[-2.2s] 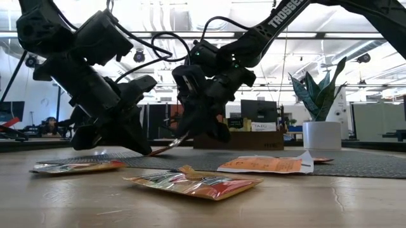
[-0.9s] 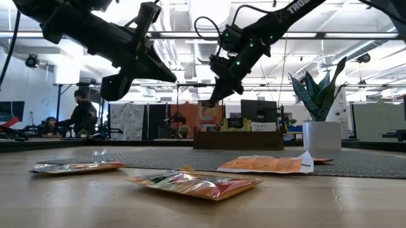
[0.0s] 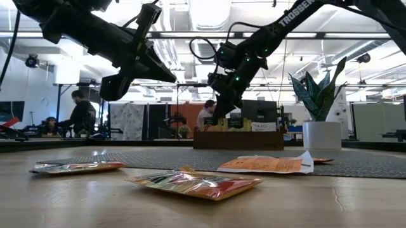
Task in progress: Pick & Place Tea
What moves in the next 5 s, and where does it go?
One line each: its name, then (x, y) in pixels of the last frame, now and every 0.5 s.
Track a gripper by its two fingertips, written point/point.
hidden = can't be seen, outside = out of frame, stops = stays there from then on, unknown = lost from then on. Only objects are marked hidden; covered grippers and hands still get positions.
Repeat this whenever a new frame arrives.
red and gold tea packet: (79, 167) (79, 167) (79, 167) (79, 167) (79, 167) (79, 167) (84, 166) (110, 162) stops
robot's left gripper: (175, 79)/(175, 79) (175, 79)/(175, 79) (159, 91)/(159, 91) (82, 91)/(82, 91) (50, 169)/(50, 169) (25, 180)/(25, 180) (36, 184)/(36, 184) (83, 146)/(83, 146) (98, 121)/(98, 121) (102, 157)/(102, 157) (95, 167)/(95, 167)
robot's right gripper: (213, 121)/(213, 121) (212, 120)/(214, 121) (205, 84)/(207, 87) (195, 82)/(196, 88) (194, 104)/(195, 110) (183, 95)/(184, 100) (180, 93)/(182, 99) (181, 94)/(183, 100) (178, 112)/(181, 117) (170, 116)/(173, 121) (160, 115)/(167, 126)

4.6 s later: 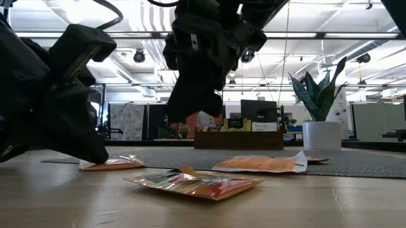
red and gold tea packet: (111, 163) (109, 163) (109, 160) (110, 157) (121, 155) (131, 152) (135, 149) (135, 130) (153, 89) (169, 58) (166, 46)
robot's left gripper: (101, 162)/(101, 162) (98, 164)/(98, 164) (85, 159)/(85, 159) (90, 161)/(90, 161) (97, 159)/(97, 159) (113, 157)/(113, 157) (121, 149)/(121, 149) (133, 104)/(133, 104) (126, 62)/(126, 61) (130, 34)/(134, 28) (145, 47)/(149, 40)
robot's right gripper: (169, 113)/(172, 119) (157, 123)/(166, 136) (156, 127)/(165, 140) (156, 127)/(165, 140) (142, 133)/(153, 149) (136, 131)/(146, 147) (141, 135)/(144, 141) (141, 125)/(141, 125) (156, 73)/(156, 73) (176, 54)/(176, 54) (172, 42)/(172, 42)

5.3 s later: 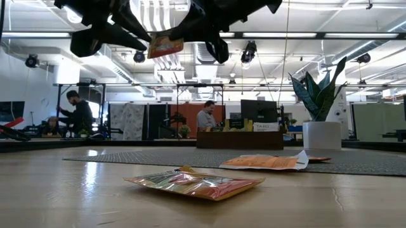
red and gold tea packet: (166, 44) (173, 34) (176, 25) (173, 19) (168, 18) (170, 25) (185, 38) (209, 45) (212, 46) (212, 48) (213, 58)
robot's left gripper: (146, 47)/(151, 41) (157, 32)/(161, 24) (164, 22)/(167, 12) (165, 20)/(167, 10) (166, 18)/(166, 17) (164, 26)/(165, 25) (181, 45)/(181, 44) (206, 50)/(206, 48) (207, 52)/(208, 51) (207, 52)/(208, 51) (189, 79)/(195, 71)
robot's right gripper: (171, 39)/(171, 39) (172, 25)/(172, 25) (182, 21)/(182, 21) (180, 18)/(180, 18) (176, 17)/(176, 17) (176, 13)/(180, 24) (196, 18)/(198, 32) (209, 25)/(210, 39) (215, 34)/(215, 40) (215, 38)/(215, 38) (214, 53)/(214, 53)

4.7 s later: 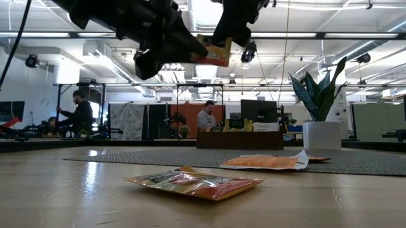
red and gold tea packet: (212, 51) (213, 63) (215, 77) (218, 96) (219, 103) (217, 106) (217, 108) (217, 109) (217, 116) (216, 127) (215, 128)
orange and white tea packet: (266, 161) (266, 161) (266, 161) (266, 161) (266, 161) (266, 161) (278, 163) (293, 164) (299, 165) stops
orange tea packet: (305, 159) (305, 159) (305, 159) (305, 159) (305, 159) (305, 159) (312, 159) (321, 159) (325, 160) stops
robot's left gripper: (204, 59)/(207, 53) (186, 78)/(192, 69) (147, 122)/(155, 117) (147, 127)/(156, 120) (147, 142)/(156, 134) (153, 112)/(161, 103) (135, 154)/(145, 147) (136, 152)/(148, 142) (145, 140)/(156, 129) stops
robot's right gripper: (214, 42)/(214, 42) (214, 59)/(214, 59) (216, 65)/(216, 65) (218, 86)/(218, 86) (219, 95)/(219, 95) (216, 98)/(216, 98) (213, 96)/(213, 96) (216, 99)/(216, 99) (215, 104)/(215, 104) (217, 120)/(217, 120) (213, 120)/(213, 120)

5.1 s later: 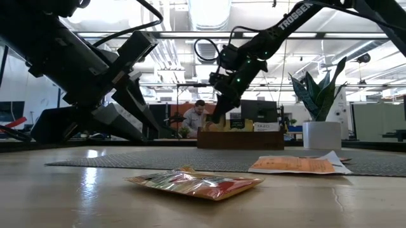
red and gold tea packet: (214, 127) (214, 132) (214, 131) (213, 131) (214, 135) (214, 135) (214, 135) (209, 135) (202, 135) stops
red and gold cinnamon tea packet: (195, 184) (195, 184) (195, 184) (195, 184) (195, 184) (195, 184) (195, 184) (195, 184) (201, 185) (210, 187) (218, 190)
orange and white tea packet: (299, 165) (299, 165) (299, 165) (299, 165) (299, 165) (299, 165) (299, 165) (308, 166) (351, 172) (359, 174) (367, 175)
orange tea packet: (325, 160) (325, 160) (325, 160) (325, 160) (325, 160) (325, 160) (325, 160) (330, 160) (350, 163) (353, 164) (356, 164)
gray woven placemat: (245, 161) (245, 161) (245, 161) (245, 161) (245, 161) (245, 161) (245, 161) (241, 161) (231, 165) (229, 166) (228, 167)
robot's left gripper: (145, 139)/(156, 129) (145, 139)/(156, 129) (145, 138)/(157, 128) (145, 138)/(156, 128) (145, 138)/(156, 128) (145, 138)/(156, 128) (146, 137)/(157, 127) (145, 137)/(156, 128) (145, 138)/(156, 128) (145, 138)/(156, 128) (139, 152)/(149, 144)
robot's right gripper: (212, 119)/(212, 119) (211, 126)/(211, 126) (210, 122)/(211, 122) (212, 111)/(215, 113) (229, 109)/(233, 108) (239, 133)/(243, 134) (236, 136)/(240, 137) (227, 135)/(231, 136) (221, 134)/(224, 136) (214, 110)/(217, 111) (220, 75)/(222, 77)

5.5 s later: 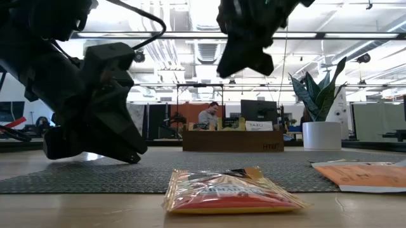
red and gold cinnamon tea packet: (227, 193) (219, 195) (214, 197) (214, 197) (215, 195) (211, 192) (205, 189) (197, 191) (196, 192) stops
orange and white tea packet: (375, 176) (371, 177) (368, 178) (368, 178) (366, 177) (364, 177) (363, 177) stops
robot's left gripper: (131, 166)/(139, 157) (141, 117)/(145, 106) (175, 40)/(181, 15) (194, 130)/(216, 86) (238, 215)/(275, 180) (229, 224)/(262, 195) (229, 223)/(260, 197) (231, 221)/(262, 195) (232, 220)/(262, 194) (233, 218)/(263, 192) (234, 216)/(263, 192)
robot's right gripper: (220, 74)/(222, 77) (243, 46)/(245, 52) (261, 53)/(261, 65) (276, 43)/(278, 74) (293, 89)/(298, 118) (247, 119)/(256, 144) (229, 159)/(239, 177) (206, 133)/(217, 155) (202, 119)/(210, 137) (210, 164)/(217, 175) (215, 159)/(218, 171)

